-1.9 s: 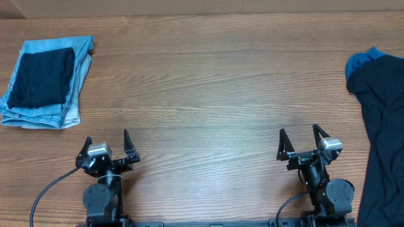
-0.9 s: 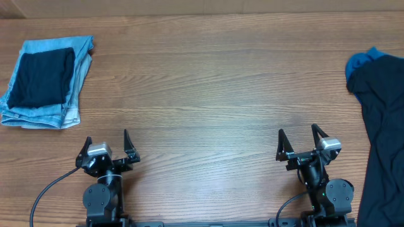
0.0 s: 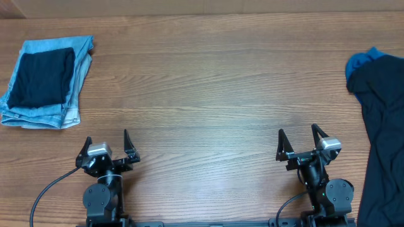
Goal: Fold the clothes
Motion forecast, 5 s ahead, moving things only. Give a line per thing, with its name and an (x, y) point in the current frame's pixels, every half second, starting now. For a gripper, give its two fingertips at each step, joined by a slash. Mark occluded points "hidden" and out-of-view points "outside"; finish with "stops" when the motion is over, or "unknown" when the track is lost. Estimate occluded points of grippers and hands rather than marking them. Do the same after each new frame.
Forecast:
robot's right gripper: (278, 132)/(311, 126) (278, 132)/(311, 126) (278, 132)/(311, 126) (278, 132)/(311, 126) (275, 133)/(308, 125) (341, 129)/(391, 126) (381, 61)/outside outside (371, 38)/(403, 53) (359, 67)/(376, 79) (356, 72)/(373, 84)

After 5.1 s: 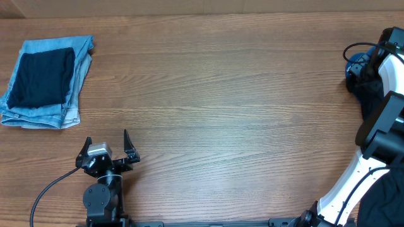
black t-shirt: (390, 134) (390, 134) (390, 134) (390, 134) (391, 133) (399, 123) (348, 118) (300, 111) (265, 111) (253, 113) (251, 113)
robot's right gripper: (356, 73)/(372, 85) (358, 75)/(369, 84) (359, 77)/(368, 83) (365, 78)/(365, 78) (378, 66)/(378, 66) outside (298, 22)/(299, 22) (194, 48)/(194, 48) (150, 92)/(150, 92) (134, 104)/(149, 85) (244, 67)/(274, 71)

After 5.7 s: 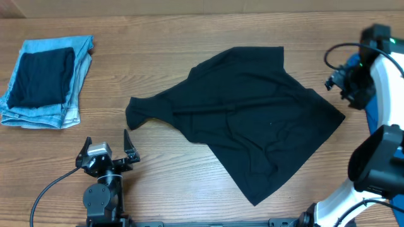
robot's right gripper: (329, 93)/(350, 107) (320, 119)/(333, 130) (325, 114)/(339, 125) (332, 114)/(346, 124) (329, 121)/(335, 124) (333, 120)/(333, 120) (349, 113)/(349, 113) (347, 98)/(371, 106) (320, 110)/(333, 118) (295, 138)/(304, 147) (290, 138)/(301, 149)

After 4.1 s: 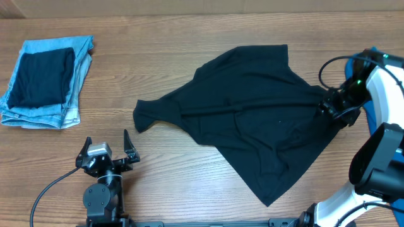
robot's right gripper: (312, 120)/(323, 128) (292, 137)/(302, 147) (290, 141)/(301, 151) (298, 153)/(298, 153) (314, 156)/(314, 156) (314, 149)/(325, 157) (320, 131)/(335, 140) (291, 134)/(305, 142) (290, 151)/(305, 160) (296, 157)/(303, 162) (296, 161)/(302, 164)

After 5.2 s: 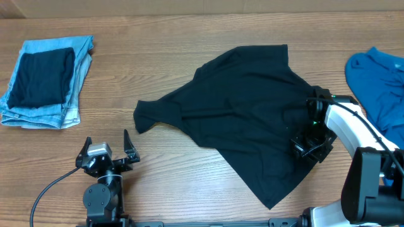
robot's left gripper: (89, 140)/(124, 131) (89, 140)/(124, 131) (89, 140)/(124, 131) (89, 140)/(124, 131) (89, 140)/(124, 131) (85, 141)/(120, 131) (91, 118)/(129, 117) (149, 68)/(172, 69) (147, 110)/(168, 95) (140, 126)/(165, 113) (155, 122)/(165, 116)
robot's right gripper: (297, 160)/(301, 163) (301, 162)/(301, 162) (309, 165)/(311, 166) (307, 165)/(317, 171) (293, 84)/(311, 94) (258, 84)/(279, 88) (255, 83)/(282, 87) stops

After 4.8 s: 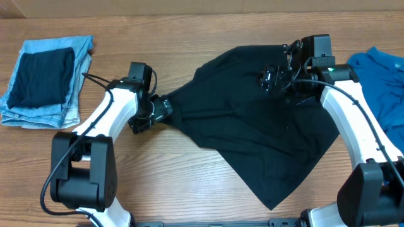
black t-shirt: (256, 114) (254, 113) (249, 112) (246, 112) (246, 112) (246, 112) (246, 112) (239, 109) (230, 106) (222, 103) (216, 102)
robot's left gripper: (145, 128)/(168, 114) (159, 104)/(159, 104) (148, 98)/(155, 97) (171, 49)/(189, 54) (221, 57)/(227, 62) (223, 62)/(227, 65) (222, 73)/(224, 74) (202, 63)/(204, 64) (185, 62)/(188, 63) (179, 64)/(182, 65) (174, 71)/(176, 72)
robot's right gripper: (255, 83)/(282, 87) (255, 83)/(282, 87) (256, 79)/(283, 83) (271, 86)/(287, 91) (303, 108)/(304, 108) (297, 123)/(298, 124) (302, 135)/(302, 135) (305, 129)/(305, 129) (300, 100)/(300, 100) (297, 85)/(297, 85) (288, 83)/(288, 83)

